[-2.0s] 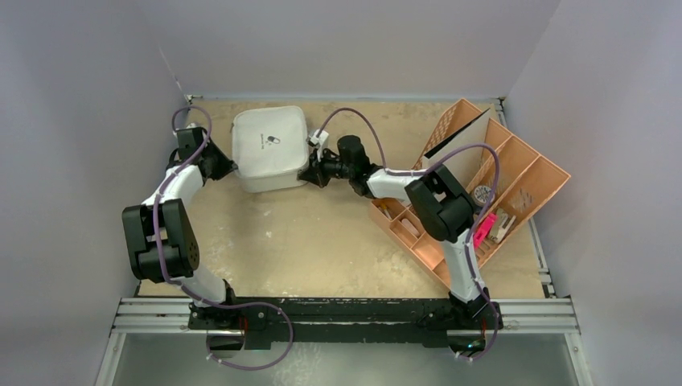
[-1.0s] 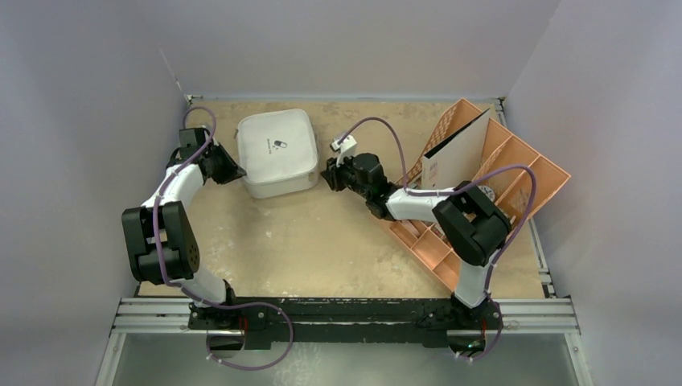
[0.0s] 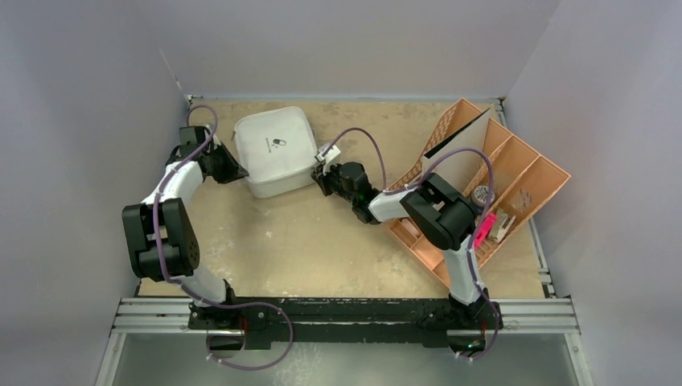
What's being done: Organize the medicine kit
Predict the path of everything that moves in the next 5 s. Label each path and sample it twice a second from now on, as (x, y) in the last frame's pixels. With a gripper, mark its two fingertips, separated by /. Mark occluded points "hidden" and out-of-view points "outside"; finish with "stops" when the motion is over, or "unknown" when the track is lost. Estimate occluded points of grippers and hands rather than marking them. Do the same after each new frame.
robot's left gripper: (246, 175)/(248, 173) (247, 177)/(249, 176) (245, 178)/(247, 176) (223, 154)/(240, 146) (230, 161)/(248, 153) (240, 156)/(252, 148) (241, 153)/(253, 144) (239, 124)/(257, 130) (275, 170)/(278, 189) (271, 173)/(272, 186) (272, 171)/(272, 173)
robot's right gripper: (312, 175)/(312, 175) (321, 168)/(321, 168) (349, 150)/(349, 150) (318, 144)/(324, 142) (310, 154)/(313, 154) (306, 154)/(306, 154) (306, 156)/(306, 156) (301, 165)/(301, 165) (302, 166)/(303, 166) (309, 168)/(310, 168) (312, 166)/(317, 165)

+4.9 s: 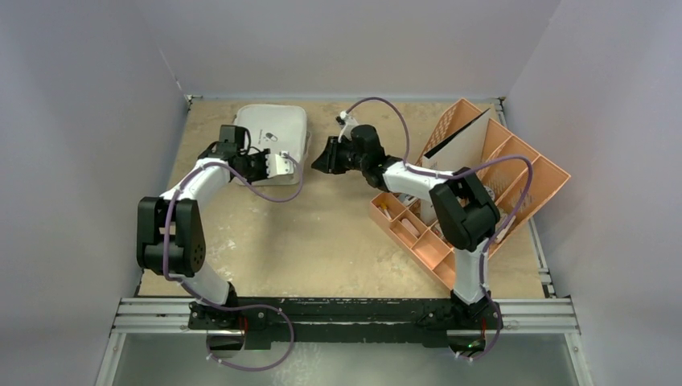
white zippered medicine case: (271, 145) (272, 147) (273, 152) (272, 153) (272, 154) (270, 154) (268, 154) (266, 156) (267, 156) (275, 159) (281, 158)
robot's left gripper: (271, 171)/(272, 173) (279, 170)/(280, 172) (285, 172)/(286, 173) (285, 169)/(286, 171) (285, 168)/(286, 170) (284, 167)/(285, 169) (283, 169)/(284, 170) (281, 173)/(283, 175) (281, 174)/(282, 175) (291, 175)/(291, 177) (292, 181)/(293, 182)
robot's right gripper: (312, 166)/(316, 165) (302, 167)/(311, 159) (301, 173)/(312, 161) (303, 173)/(315, 163) (302, 166)/(306, 163) (302, 165)/(302, 165) (298, 169)/(298, 169) (295, 174)/(295, 174) (294, 173)/(294, 173) (317, 165)/(317, 165) (332, 155)/(332, 155)

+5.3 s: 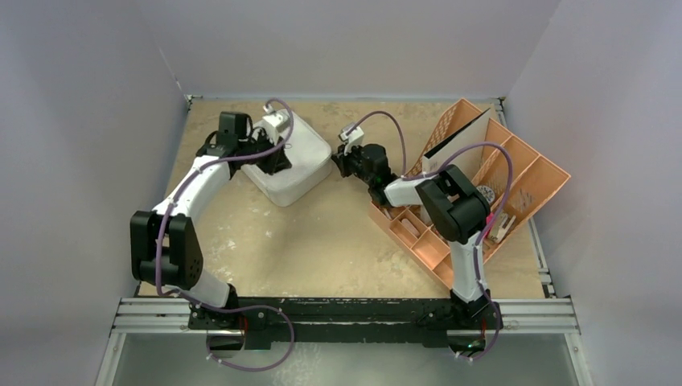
white zippered medicine case: (286, 158) (264, 168) (260, 172) (262, 169) (266, 164) (272, 160) (280, 159) (281, 163) (277, 156) (266, 164) (266, 164)
robot's left gripper: (290, 164)/(292, 165) (252, 171)/(262, 164) (259, 210)/(271, 194) (263, 205)/(265, 202) (263, 199)/(265, 197) (266, 193)/(268, 191) (264, 193)/(266, 192) (254, 196)/(256, 194) (231, 173)/(237, 169) (244, 177)/(254, 167) (270, 198)/(279, 187)
robot's right gripper: (330, 157)/(330, 157) (294, 193)/(294, 193) (279, 207)/(279, 207) (280, 205)/(280, 205) (285, 197)/(285, 197) (292, 185)/(292, 185) (315, 162)/(315, 162) (330, 154)/(330, 154) (322, 168)/(322, 168) (295, 191)/(295, 191) (287, 198)/(287, 198)

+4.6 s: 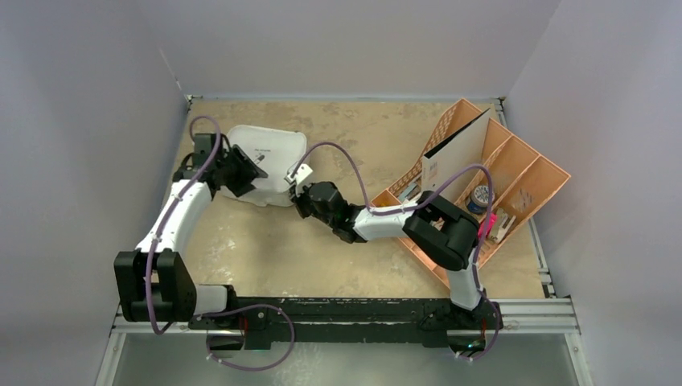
white zippered medicine case: (264, 165) (267, 164) (269, 163) (273, 163) (277, 167) (279, 167) (275, 166) (273, 164) (291, 163) (300, 158) (301, 157)
robot's left gripper: (256, 185)/(266, 174) (271, 197)/(278, 187) (273, 193)/(274, 191) (271, 193)/(272, 192) (265, 199)/(267, 198) (270, 198)/(272, 197) (267, 196)/(269, 196) (268, 194)/(270, 194) (273, 194)/(274, 194) (274, 171)/(282, 169) (257, 125)/(281, 123)
robot's right gripper: (290, 195)/(290, 195) (287, 198)/(287, 198) (288, 198)/(288, 198) (303, 182)/(303, 182) (327, 157)/(327, 157) (327, 153)/(327, 153) (318, 147)/(318, 146) (316, 142)/(316, 142) (330, 133)/(340, 123) (344, 108)/(371, 92) (366, 135)/(395, 127)

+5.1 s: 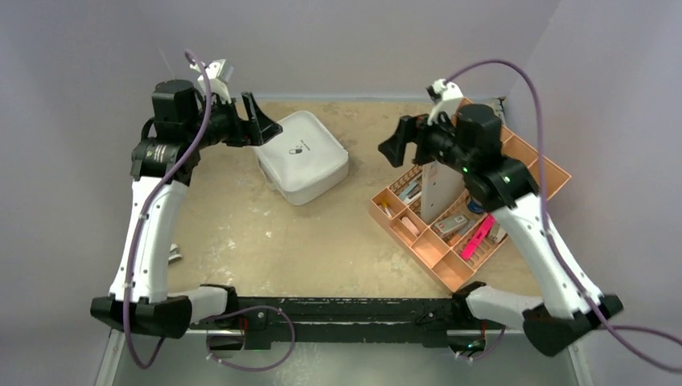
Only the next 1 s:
robot's left gripper: (257, 126)/(281, 127) (255, 166)/(278, 172) (257, 186)/(280, 190)
robot's right gripper: (380, 145)/(409, 137) (408, 193)/(437, 186) (413, 205)/(442, 199)

